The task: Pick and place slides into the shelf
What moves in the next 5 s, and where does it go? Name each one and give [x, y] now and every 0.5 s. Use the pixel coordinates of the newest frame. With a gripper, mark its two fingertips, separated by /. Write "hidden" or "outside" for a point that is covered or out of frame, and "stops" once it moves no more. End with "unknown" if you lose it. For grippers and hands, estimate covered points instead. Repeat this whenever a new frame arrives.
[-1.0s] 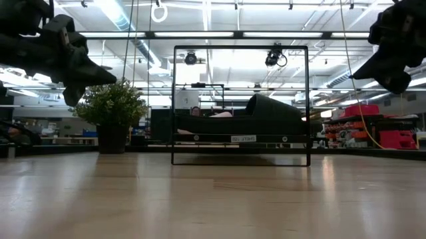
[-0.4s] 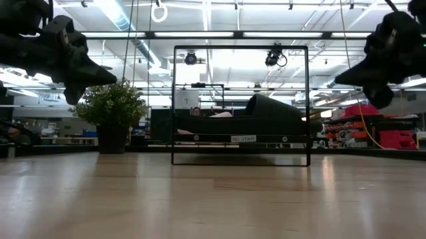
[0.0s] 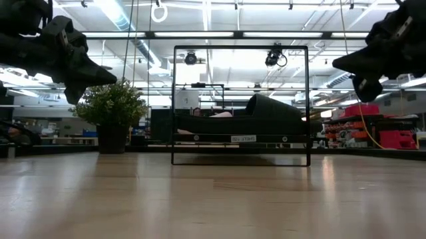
robot's right gripper: [333, 66]/[333, 66] [343, 64]/[343, 64] [346, 63]/[345, 64] stops

